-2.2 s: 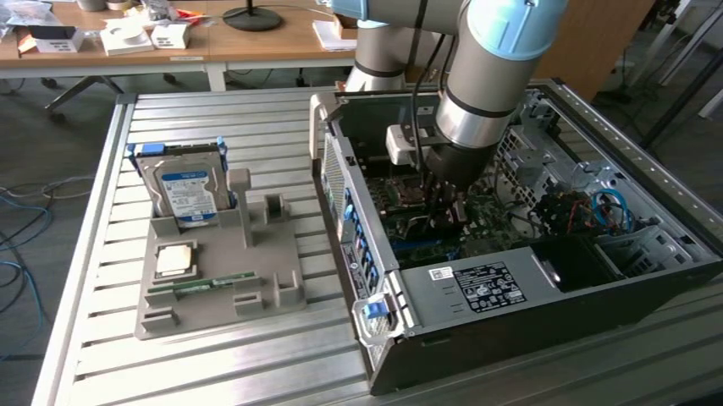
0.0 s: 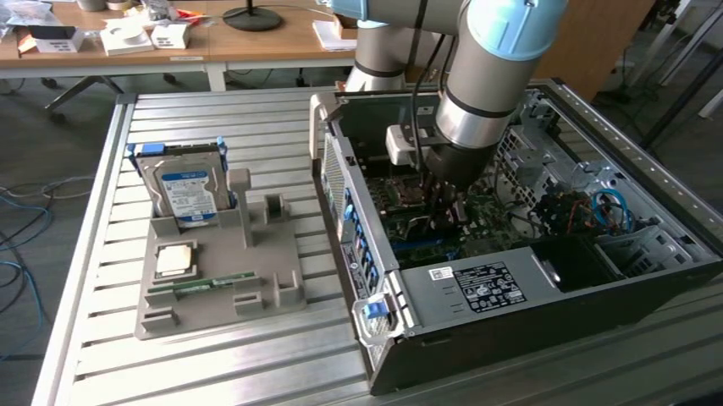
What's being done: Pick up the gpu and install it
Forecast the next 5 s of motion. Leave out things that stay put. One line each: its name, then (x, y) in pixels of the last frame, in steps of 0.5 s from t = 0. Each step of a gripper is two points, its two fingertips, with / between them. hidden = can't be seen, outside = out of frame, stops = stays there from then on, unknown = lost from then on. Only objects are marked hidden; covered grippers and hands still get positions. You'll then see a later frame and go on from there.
gripper: (428, 219)/(433, 231) (429, 217)/(433, 230) (430, 213)/(434, 226) (431, 209)/(436, 221) (433, 203)/(438, 216) (435, 197)/(440, 210) (437, 191)/(442, 204) (439, 186)/(444, 198) (441, 180)/(446, 193) (443, 174)/(448, 187) (445, 168)/(450, 181)

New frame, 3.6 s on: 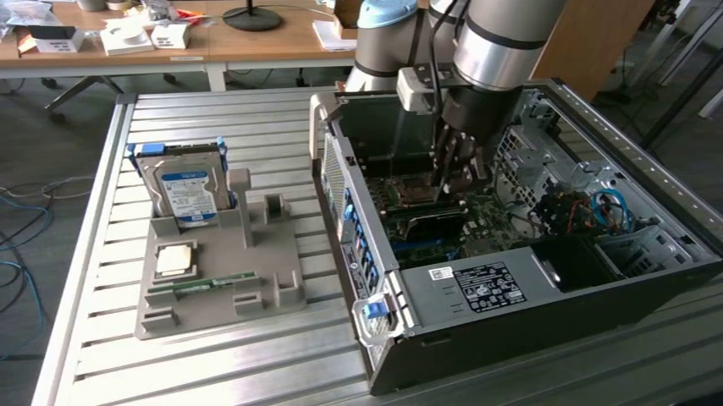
gripper: (439, 184)/(444, 197) (441, 179)/(446, 192) (443, 173)/(449, 186) (445, 167)/(451, 180) stops

